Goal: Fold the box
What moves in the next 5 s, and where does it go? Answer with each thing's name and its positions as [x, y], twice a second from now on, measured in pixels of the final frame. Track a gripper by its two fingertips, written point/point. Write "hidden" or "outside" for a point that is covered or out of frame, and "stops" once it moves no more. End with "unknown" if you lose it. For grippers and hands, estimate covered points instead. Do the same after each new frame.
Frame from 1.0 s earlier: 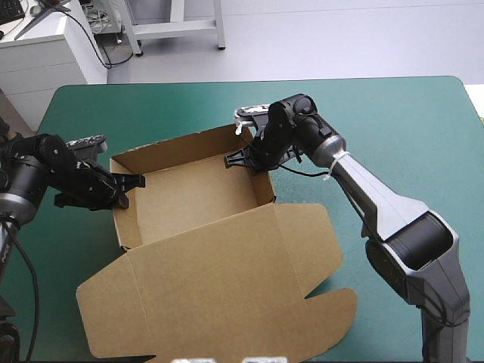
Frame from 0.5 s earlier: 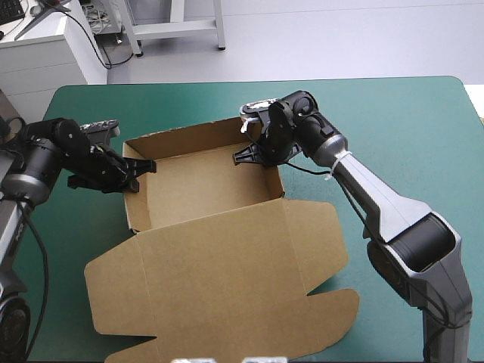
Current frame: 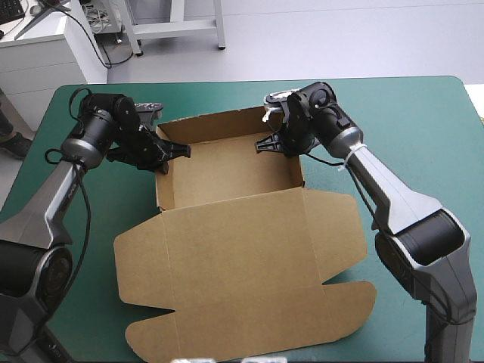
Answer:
open brown cardboard box: [241, 241] [244, 249] [244, 250] [244, 250] [244, 250] [244, 250] [244, 250] [244, 250] [246, 249] [288, 224] [338, 193]
left gripper: [163, 174]/[167, 173] [172, 181]/[177, 180] [175, 181]/[180, 180] [172, 182]/[194, 181] [170, 181]/[195, 179] [123, 108]/[141, 114] [102, 156]/[117, 176] [100, 251]/[113, 279] [106, 295]/[118, 323] [108, 300]/[120, 329] [108, 300]/[120, 329]
right gripper: [287, 157]/[292, 157] [288, 168]/[293, 168] [286, 171]/[292, 170] [278, 174]/[299, 170] [284, 150]/[306, 146] [298, 127]/[319, 123] [293, 149]/[315, 146] [287, 165]/[308, 162] [291, 170]/[298, 168] [339, 153]/[344, 153] [399, 133]/[403, 133]

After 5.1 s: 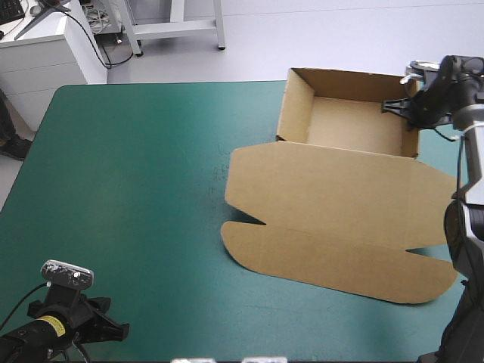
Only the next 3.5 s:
open brown cardboard box: [346, 188] [389, 195] [408, 202] stops
right gripper: [408, 129]/[412, 130] [463, 138]/[464, 139] [480, 144]/[482, 147] [482, 118]/[482, 123] [482, 154]/[482, 152] [433, 251]/[441, 232] [402, 306]/[413, 278] [388, 328]/[399, 297]

